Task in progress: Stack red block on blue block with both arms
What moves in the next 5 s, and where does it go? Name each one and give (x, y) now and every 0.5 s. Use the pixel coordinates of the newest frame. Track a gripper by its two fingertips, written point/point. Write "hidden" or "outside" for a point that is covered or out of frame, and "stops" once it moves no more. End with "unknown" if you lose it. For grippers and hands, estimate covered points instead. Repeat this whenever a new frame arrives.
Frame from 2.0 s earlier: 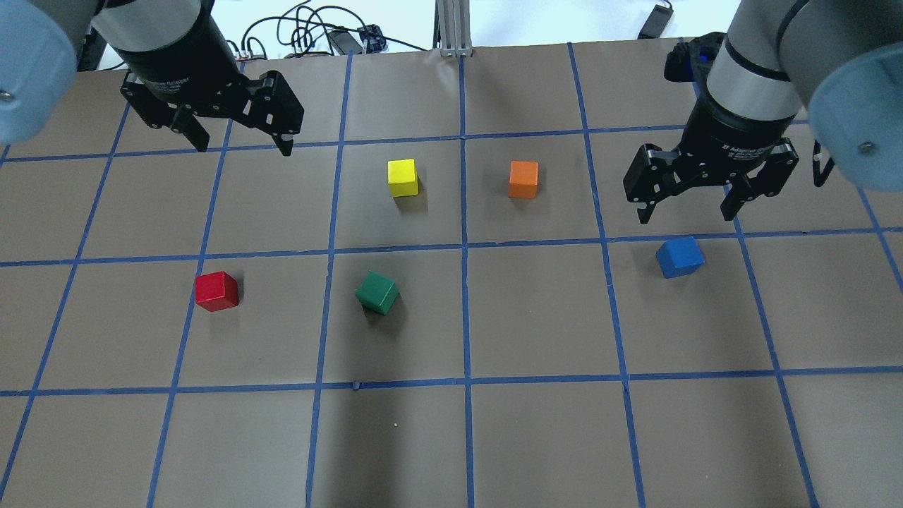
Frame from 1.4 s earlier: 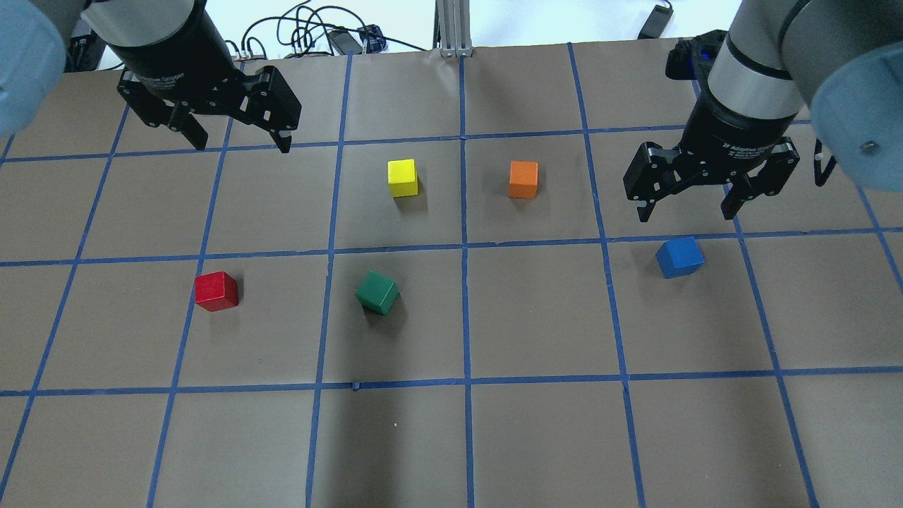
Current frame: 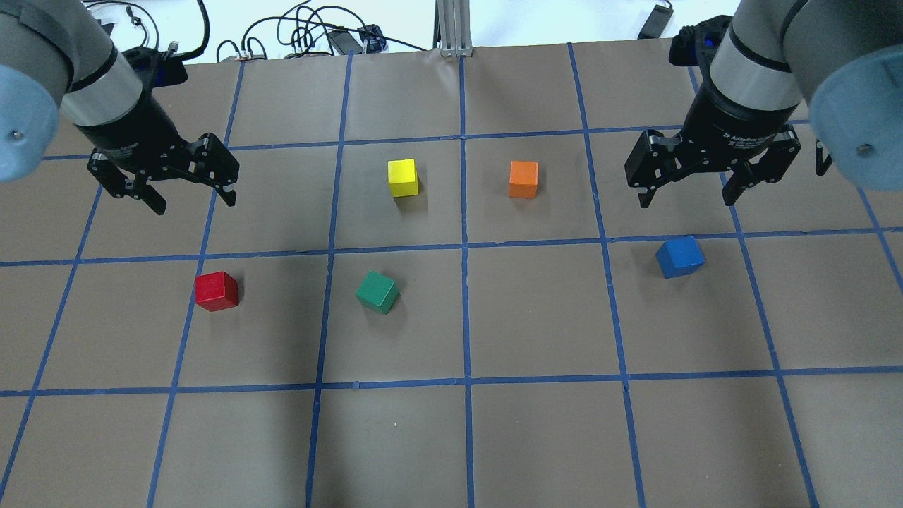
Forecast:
red block: (216, 291) (216, 291) (216, 291) (216, 291) (217, 291) (224, 288) (255, 259) (285, 229) (340, 217) (428, 231) (457, 232)
robot's left gripper: (166, 210)/(230, 202) (171, 258)/(226, 251) (192, 277)/(243, 272) (196, 284)/(244, 279) (192, 285)/(240, 279) (190, 287)/(239, 280) (202, 287)/(234, 283) (227, 244)/(257, 243) (342, 209)/(373, 208) (424, 229)/(455, 228) (442, 226)/(471, 225)

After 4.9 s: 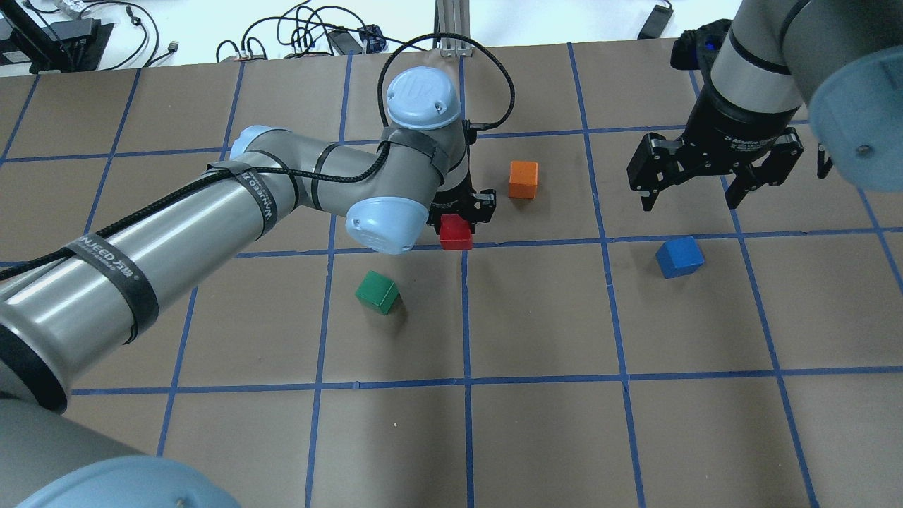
robot's left gripper: (439, 228)/(469, 227) (446, 230)/(475, 229) (429, 206)/(477, 203) (363, 168)/(421, 163) (251, 152)/(319, 152) (211, 146)/(285, 150) stops
robot's right gripper: (649, 204)/(726, 202) (648, 203)/(726, 201) (644, 201)/(720, 200) (635, 207)/(707, 206) (593, 210)/(657, 210) (540, 196)/(598, 193) (494, 203)/(546, 195) (469, 218)/(518, 207) (453, 231)/(500, 220) (445, 232)/(489, 221) (448, 234)/(484, 225)

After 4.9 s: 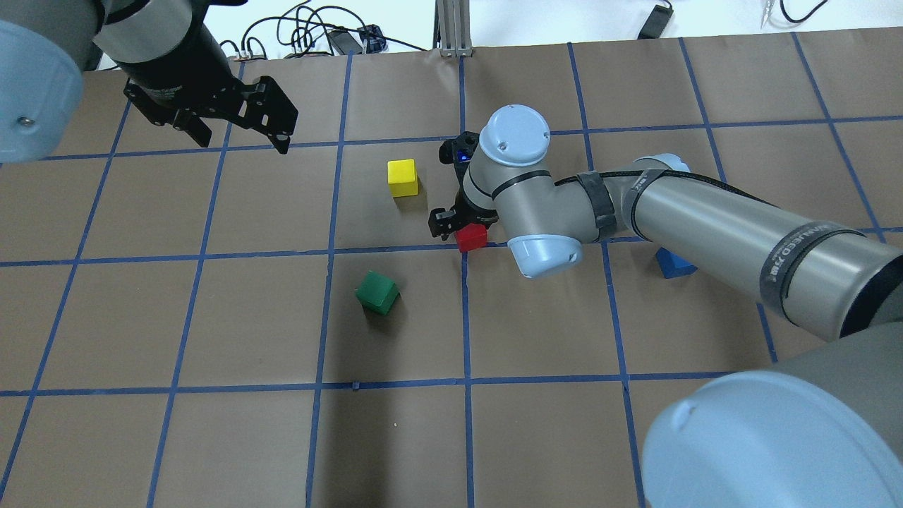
red block: (470, 231) (483, 225) (504, 219) (585, 219) (648, 220) (681, 235) (706, 247) (704, 251) (697, 253) stops
robot's right gripper: (445, 233)/(486, 223) (453, 232)/(480, 226) (489, 217)/(519, 213) (571, 213)/(605, 213) (628, 217)/(662, 215) (667, 230)/(700, 225) (689, 245)/(721, 240) (686, 248)/(717, 242) (680, 250)/(710, 244) stops

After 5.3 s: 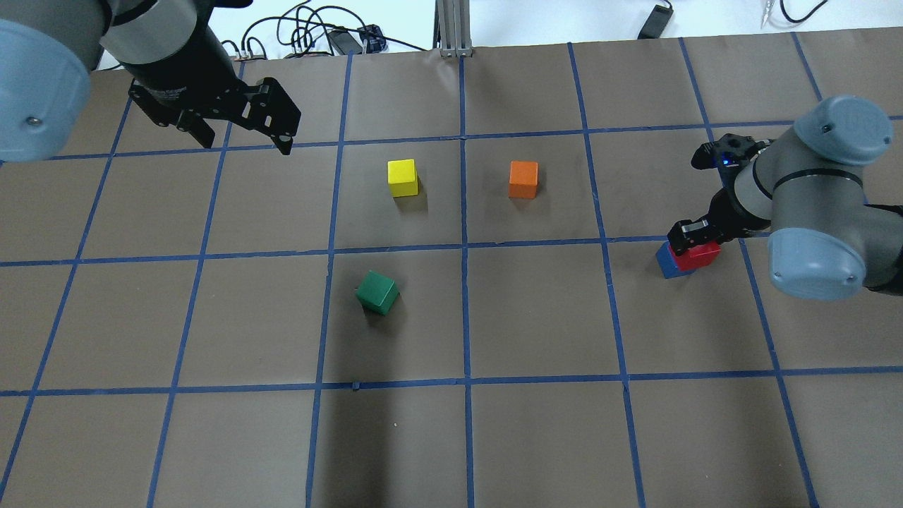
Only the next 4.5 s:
robot's right gripper: (678, 248)/(708, 242) (678, 247)/(708, 242) (678, 247)/(708, 242) (675, 247)/(714, 240) (679, 237)/(732, 229) (687, 230)/(747, 230) (652, 193)/(722, 196) (620, 203)/(698, 203) (628, 236)/(707, 236) (647, 227)/(728, 229)

